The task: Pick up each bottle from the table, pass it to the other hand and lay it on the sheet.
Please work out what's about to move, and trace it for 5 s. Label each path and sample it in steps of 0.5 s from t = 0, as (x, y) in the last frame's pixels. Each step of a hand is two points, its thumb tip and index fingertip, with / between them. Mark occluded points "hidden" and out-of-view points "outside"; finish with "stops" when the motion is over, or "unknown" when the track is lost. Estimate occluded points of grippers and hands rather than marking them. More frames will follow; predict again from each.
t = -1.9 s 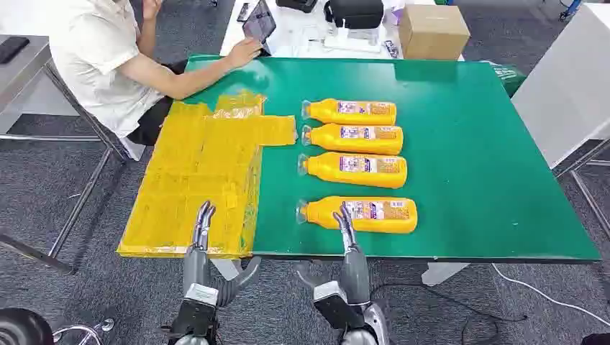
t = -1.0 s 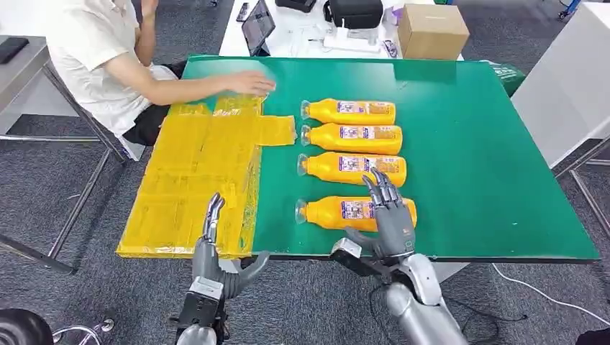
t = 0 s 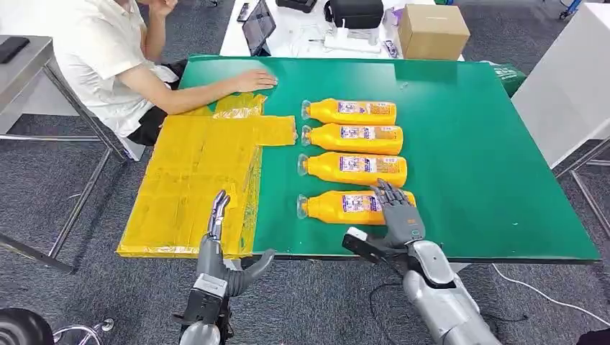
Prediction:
orange detergent bottle: (359, 207) (359, 207) (360, 203) (352, 205) (311, 216) (278, 221) (245, 226) (225, 226) (214, 220) (205, 203) (200, 190)
left robot hand: (274, 251)/(225, 192) (274, 251)/(227, 192) (274, 250)/(227, 191) (275, 249)/(229, 192) (271, 246)/(232, 197) (266, 243)/(235, 196) (262, 240)/(237, 194) (256, 238)/(235, 198) (249, 233)/(227, 201) (225, 220)/(210, 187) (203, 209)/(199, 171)
right robot hand: (365, 231)/(372, 185) (376, 231)/(384, 185) (376, 227)/(385, 189) (369, 231)/(377, 193) (335, 251)/(341, 207) (306, 257)/(313, 211) (276, 263)/(284, 214) (260, 270)/(267, 214) (255, 278)/(262, 216) (285, 275)/(296, 200) (326, 259)/(335, 169)

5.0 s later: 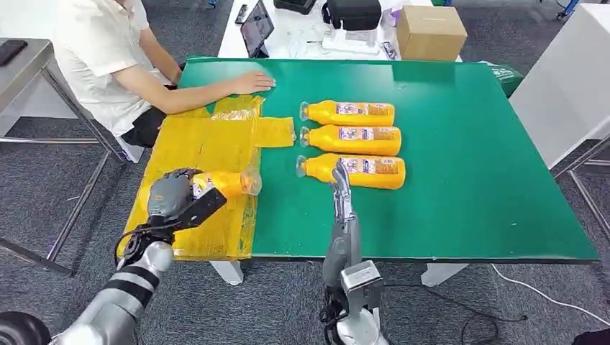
orange detergent bottle: (200, 190) (201, 188) (205, 194) (205, 194) (205, 194) (205, 194) (212, 128) (216, 116) (220, 104) stops
orange detergent bottle: (355, 170) (355, 170) (355, 170) (356, 172) (358, 206) (356, 204) (356, 205) (348, 200) (340, 195) (318, 198) (293, 203)
left robot hand: (203, 209)/(199, 171) (205, 210)/(202, 171) (218, 218)/(216, 166) (222, 187)/(178, 138) (209, 194)/(132, 164) (230, 209)/(160, 168) (234, 210)/(166, 167) (240, 211)/(176, 169) (245, 212)/(187, 170) (261, 224)/(209, 183) (280, 238)/(234, 199)
right robot hand: (326, 259)/(335, 169) (327, 258)/(338, 168) (328, 258)/(336, 172) (334, 255)/(353, 180) (309, 252)/(329, 193) (371, 223)/(384, 173) (370, 227)/(383, 179) (364, 228)/(375, 184) (359, 229)/(367, 190) (334, 237)/(344, 197) (305, 247)/(318, 204)
person's right hand: (260, 72)/(275, 81) (261, 73)/(276, 82) (264, 69)/(277, 74) (312, 150)/(311, 170) (314, 193)/(311, 211) (279, 174)/(280, 204) (259, 117)/(261, 135) (261, 97)/(269, 112) (263, 77)/(277, 88) (263, 72)/(279, 82) (264, 71)/(279, 81)

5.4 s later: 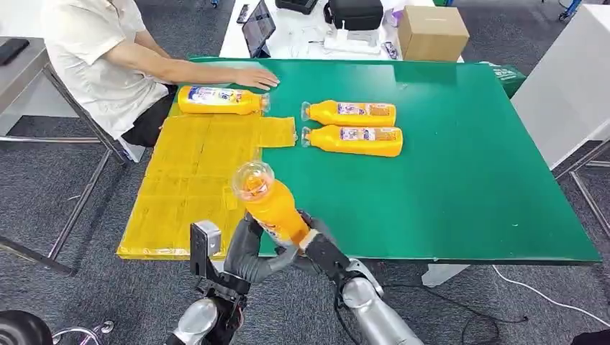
orange detergent bottle: (274, 208) (259, 209) (245, 211) (235, 207) (231, 198) (224, 192) (217, 186) (212, 182) (216, 187) (219, 192) (221, 194)
orange detergent bottle: (355, 139) (355, 139) (355, 139) (355, 139) (355, 139) (355, 139) (355, 139) (355, 139) (355, 140) (355, 141) (356, 167)
left robot hand: (295, 249)/(254, 212) (285, 242)/(252, 206) (276, 235)/(250, 201) (267, 228)/(243, 197) (257, 222)/(228, 193) (238, 214)/(218, 183) (219, 207)/(207, 173) (205, 202)/(201, 164) (212, 206)/(212, 162) (218, 211)/(223, 160) (222, 215)/(233, 157)
right robot hand: (282, 254)/(296, 211) (275, 253)/(284, 208) (268, 252)/(272, 205) (261, 254)/(261, 200) (254, 257)/(254, 194) (257, 257)/(258, 199) (260, 257)/(262, 203) (262, 257)/(264, 207) (258, 262)/(258, 210) (255, 267)/(251, 213) (257, 276)/(250, 218)
person's right hand: (264, 70)/(279, 80) (264, 70)/(279, 80) (264, 70)/(279, 80) (264, 70)/(279, 80) (264, 69)/(279, 80) (266, 68)/(278, 81) (267, 67)/(277, 81) (272, 71)/(279, 86) (290, 95)/(294, 109) (308, 118)/(308, 131) (317, 156)/(311, 170)

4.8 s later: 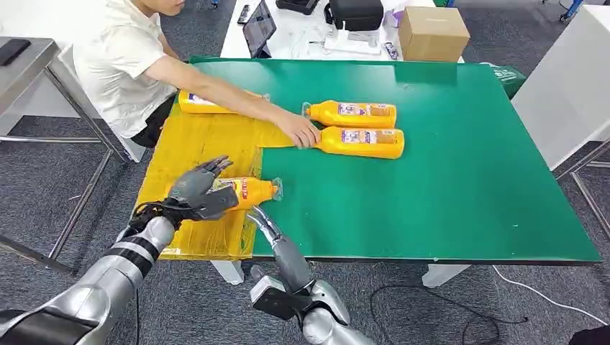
orange detergent bottle: (221, 194) (221, 194) (220, 194) (209, 152) (212, 135) (214, 125) stops
orange detergent bottle: (356, 142) (356, 204) (356, 205) (356, 205) (356, 205) (356, 205) (355, 205) (354, 204) (352, 201) (350, 198) (349, 194)
left robot hand: (222, 213)/(230, 159) (222, 218)/(237, 153) (220, 219)/(236, 153) (199, 198)/(152, 145) (202, 214)/(153, 165) (205, 223)/(155, 176) (209, 221)/(160, 173) (213, 214)/(166, 166) (216, 209)/(171, 160) (219, 206)/(175, 158) (221, 203)/(178, 155)
right robot hand: (254, 270)/(248, 214) (262, 285)/(254, 223) (262, 285)/(255, 224) (309, 249)/(324, 191) (358, 234)/(372, 182) (388, 226)/(403, 176) (389, 227)/(405, 177) (379, 226)/(391, 179) (374, 225)/(383, 180) (374, 222)/(381, 181) (374, 219)/(379, 181)
person's right hand: (319, 132)/(316, 144) (314, 193)/(304, 209) (312, 191)/(307, 208) (254, 153)/(246, 169) (264, 93)/(263, 104) (273, 61)/(276, 69) (278, 70)/(283, 77) stops

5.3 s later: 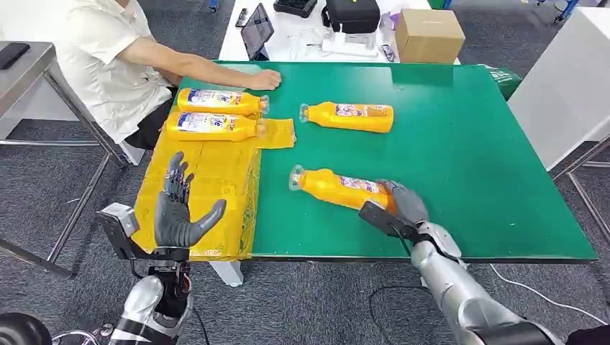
orange detergent bottle: (348, 192) (328, 190) (306, 180) (244, 216) (234, 213) (227, 205) (207, 193) (213, 191) (227, 191) (239, 190) (251, 196)
left robot hand: (223, 201)/(180, 153) (233, 216)/(199, 177) (272, 245)/(240, 188) (275, 245)/(245, 194) (270, 235)/(243, 183) (260, 227)/(233, 188) (240, 210)/(209, 180) (235, 207)/(215, 176) (234, 208)/(231, 174) (235, 206)/(244, 171) (235, 216)/(246, 171)
right robot hand: (374, 217)/(378, 181) (343, 228)/(354, 188) (315, 222)/(332, 179) (270, 255)/(274, 206) (262, 257)/(263, 207) (252, 261)/(260, 202) (241, 267)/(252, 210) (238, 273)/(241, 215) (238, 279)/(229, 219) (238, 281)/(222, 221) (240, 280)/(225, 222)

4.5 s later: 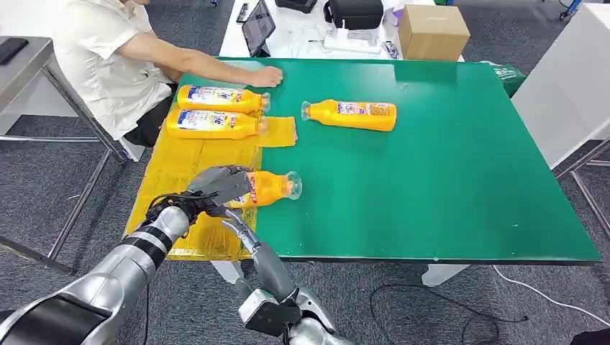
orange detergent bottle: (238, 190) (251, 196) (256, 198) (256, 198) (256, 198) (246, 196) (220, 178) (204, 157) (202, 148) stops
orange detergent bottle: (351, 113) (351, 113) (351, 113) (359, 117) (375, 163) (369, 205) (362, 207) (364, 204) (359, 202) (348, 194) (337, 185)
left robot hand: (235, 206)/(244, 171) (235, 215)/(246, 171) (231, 206)/(222, 164) (223, 188)/(186, 154) (209, 198)/(156, 160) (194, 210)/(125, 167) (191, 210)/(120, 167) (201, 210)/(135, 167) (214, 214)/(156, 170) (228, 224)/(180, 178) (242, 234)/(205, 186)
right robot hand: (237, 281)/(222, 221) (240, 281)/(225, 222) (240, 285)/(226, 226) (237, 293)/(227, 228) (283, 275)/(289, 216) (352, 247)/(361, 197) (377, 229)/(388, 181) (380, 224)/(396, 178) (377, 226)/(393, 183) (365, 224)/(382, 182) (353, 221)/(371, 181)
person's right hand: (277, 69)/(283, 76) (277, 69)/(283, 76) (290, 74)/(295, 83) (319, 97)/(320, 109) (339, 160)/(334, 174) (326, 190)/(321, 209) (281, 174)/(276, 194) (258, 117)/(254, 132) (266, 61)/(267, 73) (271, 68)/(273, 78) (277, 74)/(279, 83)

